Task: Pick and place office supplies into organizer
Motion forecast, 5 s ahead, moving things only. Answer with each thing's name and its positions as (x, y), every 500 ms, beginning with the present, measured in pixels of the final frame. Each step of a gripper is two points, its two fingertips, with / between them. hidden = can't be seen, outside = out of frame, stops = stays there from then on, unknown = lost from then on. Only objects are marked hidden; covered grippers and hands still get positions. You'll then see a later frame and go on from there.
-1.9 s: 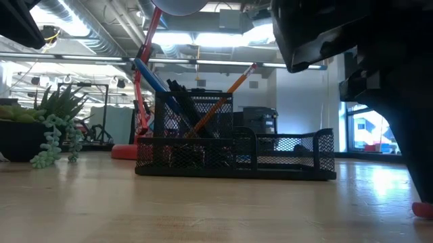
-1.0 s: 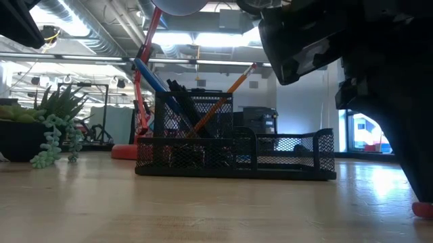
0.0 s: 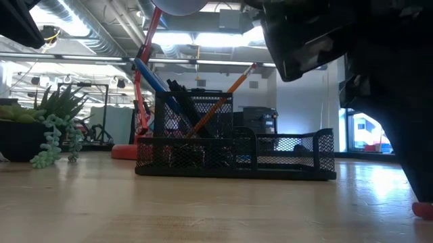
orange pencil: (428, 210) (425, 209) (425, 209) (423, 207) (416, 228) hidden hidden hidden hidden hidden hidden
robot's left gripper: (37, 45)/(32, 44) (37, 45)/(32, 44) (37, 45)/(32, 45) (37, 45)/(32, 45) (37, 45)/(32, 44) (40, 45)/(36, 44) (41, 42)/(36, 41) outside outside outside outside
robot's right gripper: outside outside outside (431, 215)/(428, 213) (369, 155)/(368, 155) outside outside outside outside outside outside

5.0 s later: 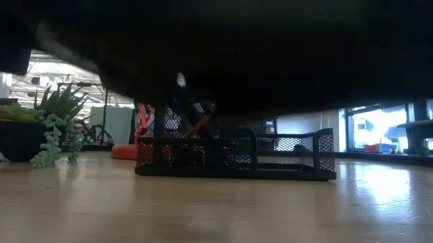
orange pencil: hidden hidden hidden hidden hidden hidden (421, 200) (372, 19) (247, 22) (186, 34) (178, 44)
robot's left gripper: outside outside outside outside outside outside (387, 194)/(390, 197) (302, 16)/(302, 15) outside outside (117, 6)/(116, 6)

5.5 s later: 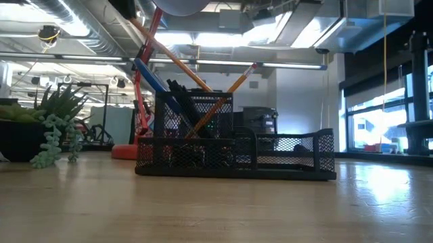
orange pencil: (169, 55) (177, 81) (181, 100) stops
robot's left gripper: (130, 19)/(130, 19) (145, 51)/(145, 51) (156, 67)/(152, 67) (146, 22)/(141, 18) outside (68, 13)/(59, 5) (58, 15)/(46, 5) outside (85, 9)/(81, 4) (93, 43)/(90, 39) (98, 59)/(97, 56)
robot's right gripper: outside outside outside outside outside (370, 47)/(370, 46) (366, 67)/(366, 67) (337, 60)/(338, 60) (315, 74)/(316, 74) (285, 84)/(285, 84) (281, 84)/(282, 84)

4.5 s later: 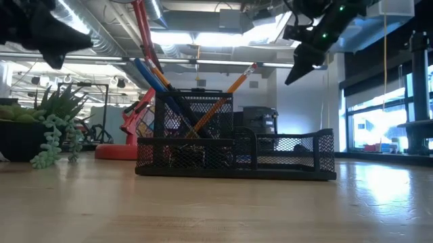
robot's left gripper: (93, 43)/(90, 39) (98, 59)/(97, 56) (99, 59)/(98, 56) (99, 59)/(98, 56) (99, 60)/(99, 57) (99, 60)/(99, 58) (98, 63)/(98, 61) stops
robot's right gripper: (285, 84)/(285, 84) (281, 84)/(282, 84) (278, 91)/(280, 90) (267, 81)/(270, 79) (259, 108)/(253, 108) (250, 135)/(244, 135) (249, 151)/(243, 150) (251, 160)/(245, 158) stops

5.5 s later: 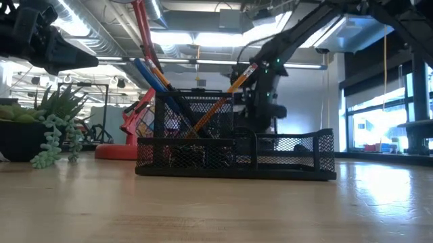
orange pencil: (181, 99) (181, 99) (181, 99) (181, 99) (181, 99) (186, 100) (193, 101) stops
black mesh desk organizer: (231, 142) (231, 142) (231, 142) (231, 142) (231, 142) (238, 142) (248, 142) stops
blue eraser: hidden hidden hidden (200, 43) (192, 85) (194, 111) (197, 126) (193, 135) (190, 144) (187, 151) (187, 151)
robot's left gripper: (98, 63)/(98, 62) (98, 63)/(98, 62) (98, 63)/(98, 62) (98, 63)/(98, 62) (98, 63)/(98, 62) (98, 63)/(97, 62) (97, 63)/(96, 61) (97, 63)/(96, 61) (97, 64)/(95, 62) (95, 66)/(93, 64) (91, 64)/(88, 62)
robot's right gripper: (250, 144)/(248, 144) (243, 94)/(240, 95) (231, 44)/(228, 48) (197, 53)/(197, 57) (194, 82)/(195, 83) (198, 120)/(199, 118) (199, 120)/(200, 118) (199, 119)/(200, 116) (225, 15)/(220, 21) (237, 39)/(236, 44) (224, 91)/(223, 93)

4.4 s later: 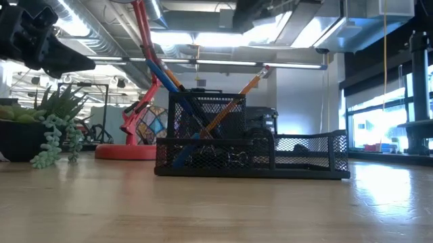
robot's right gripper: (234, 22)/(233, 29) (226, 78)/(225, 81) (225, 125)/(223, 126) (221, 130)/(218, 130) (216, 149)/(215, 149) (228, 168)/(226, 166) (241, 174)/(239, 173) (253, 173)/(250, 173) (291, 171)/(286, 171) (306, 175)/(300, 173) (337, 177)/(329, 175)

